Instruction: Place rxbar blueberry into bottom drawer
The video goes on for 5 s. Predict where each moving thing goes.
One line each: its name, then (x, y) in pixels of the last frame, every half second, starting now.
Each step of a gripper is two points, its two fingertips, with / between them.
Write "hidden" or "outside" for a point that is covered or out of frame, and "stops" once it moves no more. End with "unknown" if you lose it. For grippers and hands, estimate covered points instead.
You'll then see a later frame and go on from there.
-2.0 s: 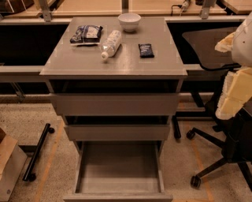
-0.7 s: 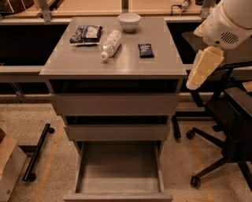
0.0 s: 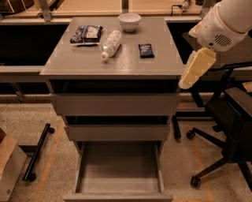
robot gripper with yellow fingers: (184, 86)/(181, 84) (169, 76)/(165, 74) (160, 67)/(157, 65) (155, 59)/(152, 57) (149, 60)/(146, 58) (144, 59)/(141, 57) (139, 57)/(137, 55) (136, 57)/(134, 54) (133, 56)/(131, 53) (133, 53)/(132, 51) (136, 52)/(134, 49)

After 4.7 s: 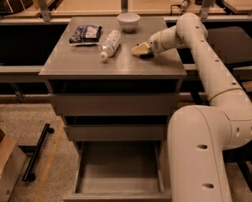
robot gripper with yellow fingers: (133, 53)/(132, 50) (138, 51)/(136, 48) (139, 50)/(137, 47) (139, 50)/(137, 47) (139, 50)/(137, 47) (139, 50)/(137, 47) (139, 50)/(137, 47) (136, 52)/(134, 49) (130, 56)/(128, 53) (132, 56)/(130, 54) (134, 57)/(132, 54)

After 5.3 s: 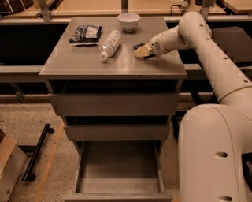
robot gripper with yellow fingers: (137, 55)/(135, 52) (139, 54)/(138, 51) (140, 54)/(138, 50) (140, 54)/(138, 50) (139, 54)/(138, 50) (139, 54)/(137, 50) (139, 54)/(137, 50) (132, 57)/(130, 54) (131, 58)/(128, 55) stops

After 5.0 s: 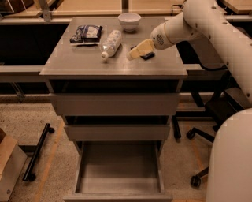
dark blue rxbar blueberry: (143, 52) (143, 52) (143, 52) (142, 52) (142, 52) (140, 55) (138, 57) (143, 61) (145, 76) (147, 91) (148, 98)
robot gripper with yellow fingers: (130, 58)/(128, 56) (133, 57)/(130, 55) (135, 57)/(133, 54) (136, 58)/(134, 55) (137, 59)/(135, 56) (139, 56)/(137, 52) (141, 52)/(139, 49) (146, 56)/(143, 52) (149, 71)/(146, 67) (151, 87)/(149, 82) (152, 94)/(150, 89)

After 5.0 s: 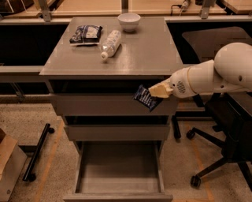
dark blue rxbar blueberry: (148, 98) (145, 104) (139, 120) (132, 133) (130, 138) (128, 141) (125, 147) (123, 157) (121, 162) (120, 164) (118, 168)
robot gripper with yellow fingers: (152, 94)/(150, 89) (149, 100)/(146, 95) (143, 116)/(141, 112) (137, 129)/(135, 125) (134, 135)/(132, 131) (133, 139)/(131, 135) (130, 145)/(128, 141) (127, 154)/(125, 151) (125, 159)/(123, 155) (124, 162)/(122, 158) (122, 166)/(120, 163)

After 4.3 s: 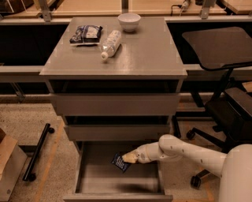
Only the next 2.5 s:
dark blue rxbar blueberry: (121, 163) (119, 167) (117, 171) (115, 176) (115, 180) (116, 181)
robot gripper with yellow fingers: (124, 160)/(123, 157) (122, 164)/(121, 161) (120, 169)/(119, 166) (118, 173)/(117, 170) (118, 176)/(117, 174) (115, 179)/(113, 177)

